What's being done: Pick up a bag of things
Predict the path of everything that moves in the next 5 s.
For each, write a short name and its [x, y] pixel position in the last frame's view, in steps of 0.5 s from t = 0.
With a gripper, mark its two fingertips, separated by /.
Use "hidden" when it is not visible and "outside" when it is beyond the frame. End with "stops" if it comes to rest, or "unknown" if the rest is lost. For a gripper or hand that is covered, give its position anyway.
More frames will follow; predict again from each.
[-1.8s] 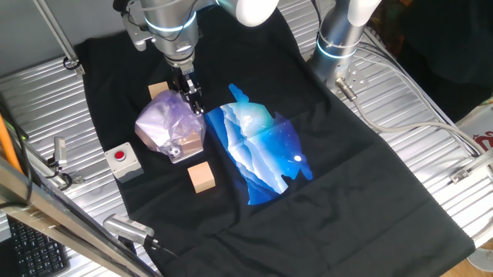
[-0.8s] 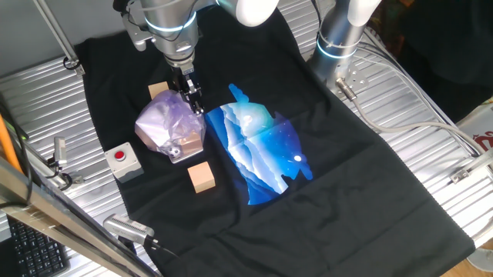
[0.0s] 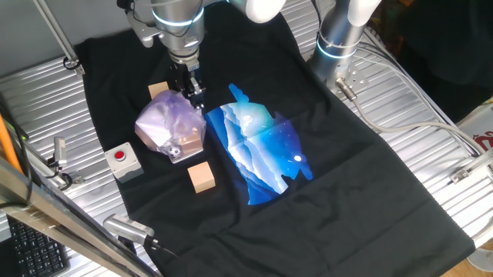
gripper: [196, 110]/[184, 93] [191, 106]/[188, 101] [190, 103]/[190, 103] [190, 103]/[190, 103] [190, 104]/[190, 104] [190, 104]/[190, 104] [191, 105]/[188, 102] [190, 108]/[176, 90] [173, 110]/[154, 87] [171, 113]/[152, 91] [174, 113]/[155, 92]

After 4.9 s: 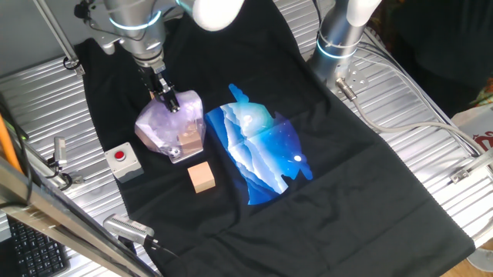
gripper: [173, 113]/[154, 91] [177, 116]/[158, 94] [178, 121]/[160, 99] [178, 123]/[160, 102] [178, 124]/[160, 103] [177, 124]/[163, 107] [175, 123]/[165, 110] [172, 119]/[168, 115] stops

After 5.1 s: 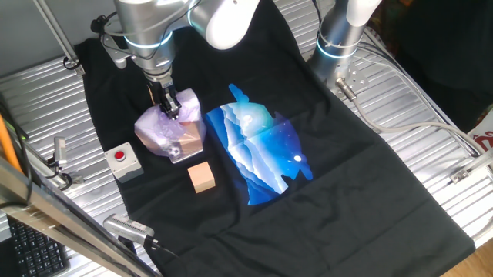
purple plastic bag of items: [171, 124] [171, 124] [172, 124] [172, 123] [173, 122] [174, 120] [176, 119] [178, 117] [181, 114] [187, 119] [197, 130]
gripper: [170, 119]/[167, 115] [170, 119]/[166, 114] [168, 117]/[164, 112] [167, 116]/[164, 111] [167, 115]/[163, 110] [168, 112]/[164, 107] [169, 110]/[165, 104] [170, 107]/[167, 101] [171, 102]/[168, 97] [174, 97]/[171, 93] [172, 95]/[171, 93]

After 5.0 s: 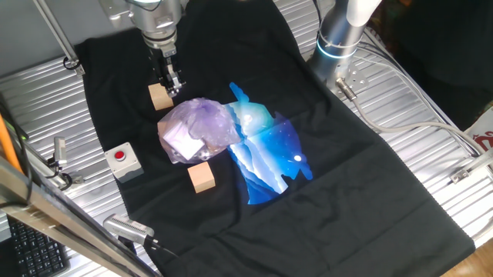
gripper: [172, 95]/[171, 93] [172, 95]/[171, 93] [173, 95]/[171, 93] [173, 95]/[171, 93] [170, 102]/[170, 102] [168, 103]/[168, 103] [166, 105]/[166, 105] [167, 105]/[167, 105] [171, 105]/[170, 104] [179, 104]/[175, 97] [191, 105]/[180, 88]

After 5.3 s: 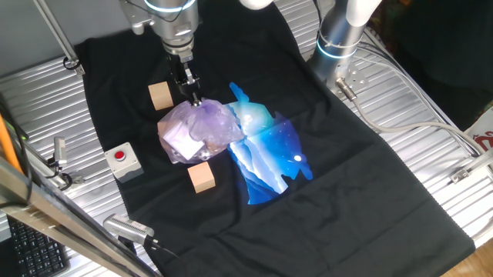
gripper: [194, 107]/[180, 83] [201, 113]/[187, 87] [207, 118]/[194, 93] [210, 117]/[198, 92] [211, 118]/[200, 93] [212, 122]/[201, 96] [210, 124]/[199, 99] [208, 126]/[199, 104] [207, 127]/[198, 107] stops

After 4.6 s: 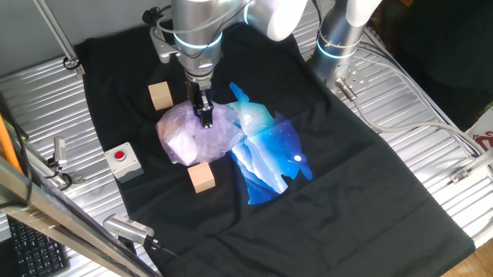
purple plastic bag of items: [197, 133] [197, 133] [196, 133] [196, 132] [193, 133] [191, 132] [191, 128] [190, 122] [188, 120] [187, 116] [185, 111]
gripper: [204, 128]/[195, 108] [203, 126]/[197, 111] [201, 123]/[198, 115] [199, 120]/[199, 119] [192, 119]/[192, 119] [188, 117]/[188, 117] [186, 109]/[186, 109] [182, 100]/[182, 100] [181, 96]/[181, 96] [180, 93]/[180, 93] [178, 86]/[178, 86]

